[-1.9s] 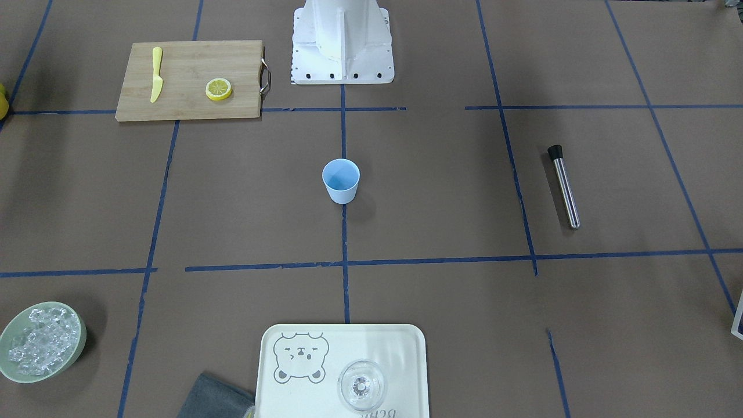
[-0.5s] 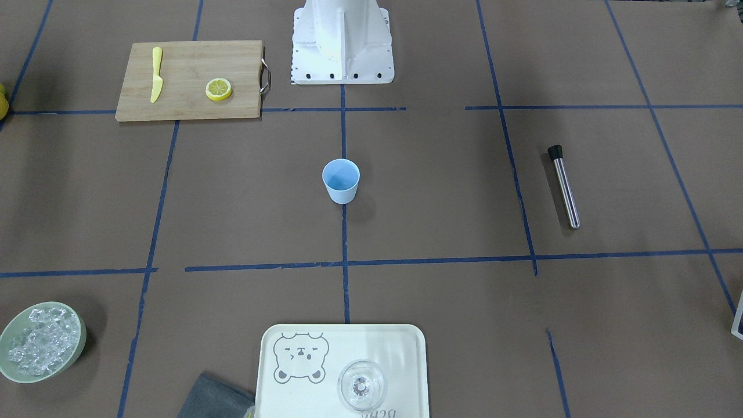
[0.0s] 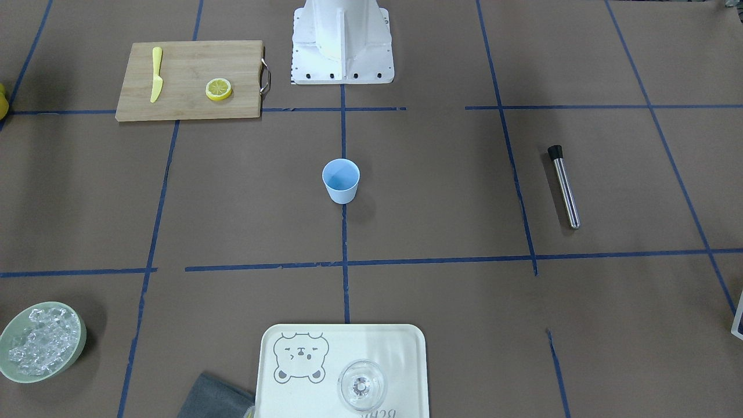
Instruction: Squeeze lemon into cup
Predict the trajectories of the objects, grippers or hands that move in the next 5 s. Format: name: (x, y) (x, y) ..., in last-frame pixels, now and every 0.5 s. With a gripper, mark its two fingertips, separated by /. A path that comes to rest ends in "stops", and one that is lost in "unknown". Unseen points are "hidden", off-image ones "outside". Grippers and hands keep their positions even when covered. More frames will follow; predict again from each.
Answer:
robot's right gripper: outside outside (95, 101)/(44, 112) (171, 83)/(126, 90) (210, 84)/(170, 87) (228, 87)/(190, 89) (233, 89)/(195, 90) (234, 93)/(197, 95) (237, 94)/(200, 96) (237, 93)/(204, 95) (234, 94)/(208, 96)

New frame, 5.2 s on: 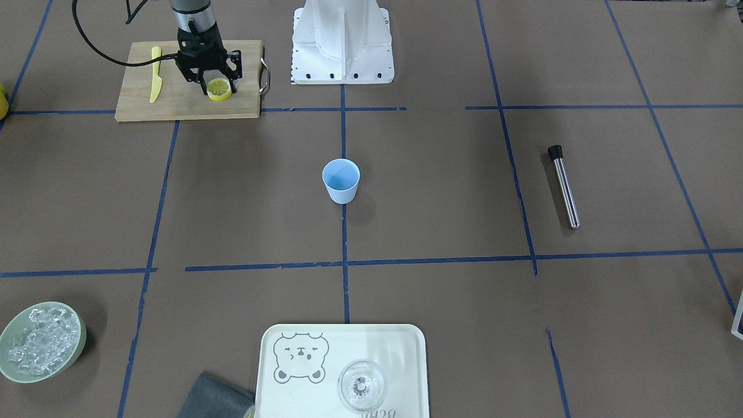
yellow lemon slice: (218, 88) (218, 88) (218, 85) (217, 82) (221, 80) (244, 83) (268, 93) (295, 118) (322, 144) (335, 157) (338, 162)
robot's right gripper: (233, 94)/(208, 96) (233, 94)/(209, 95) (235, 89)/(213, 91) (233, 88)/(216, 89) (231, 88)/(216, 90) (250, 89)/(235, 90) (281, 100)/(265, 100) (320, 134)/(305, 134) (340, 159)/(324, 158) (342, 163)/(326, 162) (346, 169)/(331, 168)

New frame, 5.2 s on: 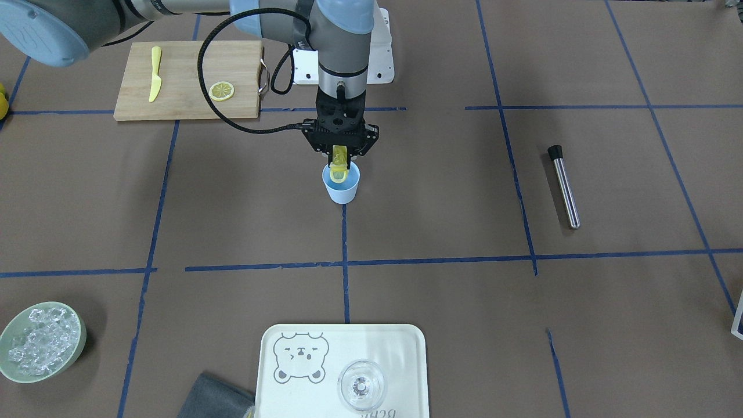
yellow lemon slice: (339, 164) (340, 174) (340, 181) stops
robot's left gripper: outside outside outside outside outside outside outside/(734, 145) (699, 187)/(652, 173) (648, 202)/(608, 197) (612, 208)/(581, 205) (596, 219)/(567, 215)
robot's right gripper: (346, 170)/(331, 169) (356, 168)/(323, 165) (362, 164)/(318, 161) (322, 185)/(274, 185) (202, 216)/(143, 226) (25, 218)/outside outside outside stops

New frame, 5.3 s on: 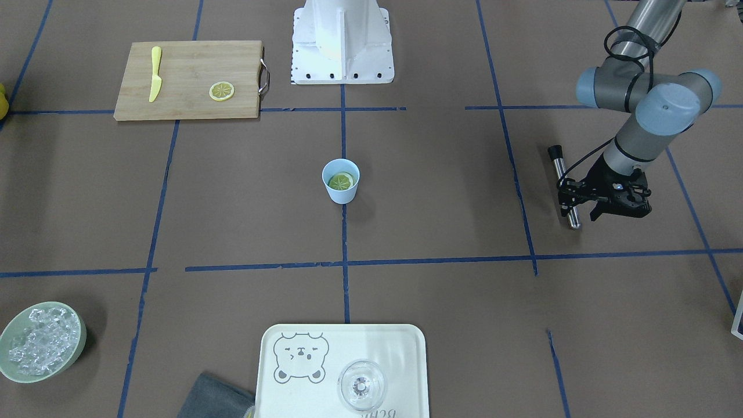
steel muddler with black tip: (564, 187) (564, 187) (564, 187) (562, 188) (546, 187) (515, 185) (461, 169) (388, 144) (340, 136) (338, 145) (339, 152)
robot's left gripper: (591, 219)/(563, 214) (587, 218)/(561, 214) (577, 217)/(560, 214) (567, 214)/(555, 211) (552, 229)/(538, 224) (515, 224)/(500, 215) (449, 177)/(436, 164) (371, 126)/(362, 111) (334, 127)/(326, 113) (331, 133)/(323, 121) (333, 145)/(325, 133)

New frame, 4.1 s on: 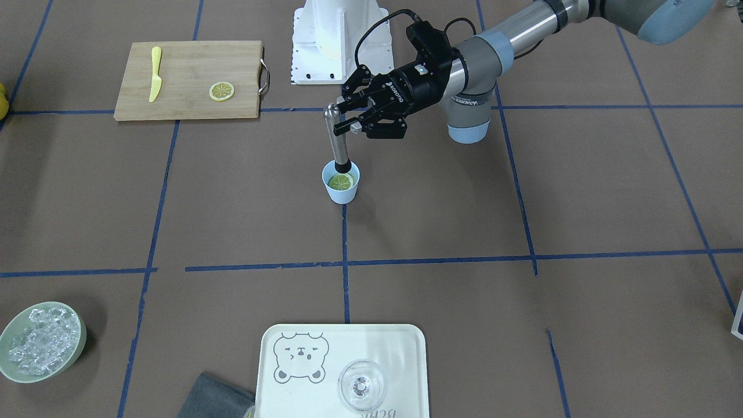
steel muddler with black tip: (338, 139) (338, 146) (339, 154) (340, 159) (334, 148) (362, 154) (393, 162) (424, 169) (470, 170) (517, 170) (558, 173)
robot's left gripper: (333, 130)/(324, 117) (332, 134)/(324, 122) (333, 147)/(325, 135) (336, 155)/(328, 144) (330, 139)/(322, 128) (340, 135)/(331, 122) (343, 162)/(332, 150) (415, 193)/(402, 183) (504, 193)/(490, 188) (546, 191)/(533, 190) (568, 205)/(556, 204)

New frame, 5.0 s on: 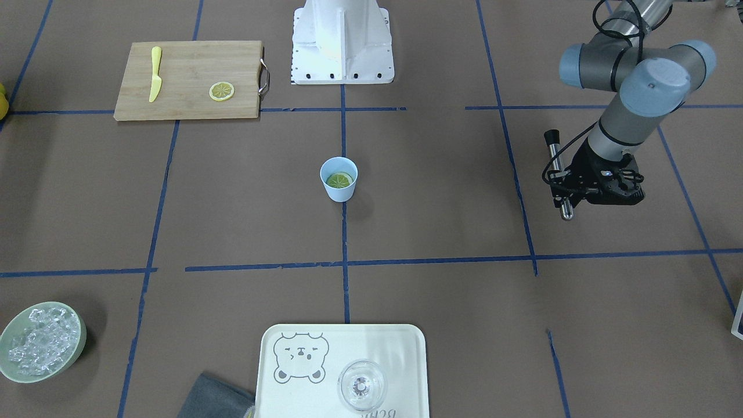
robot's left gripper: (569, 206)/(557, 205) (577, 212)/(564, 212) (579, 215)/(567, 216) (570, 212)/(558, 213) (562, 214)/(549, 215) (576, 214)/(538, 212) (636, 220)/(590, 215) outside outside outside outside

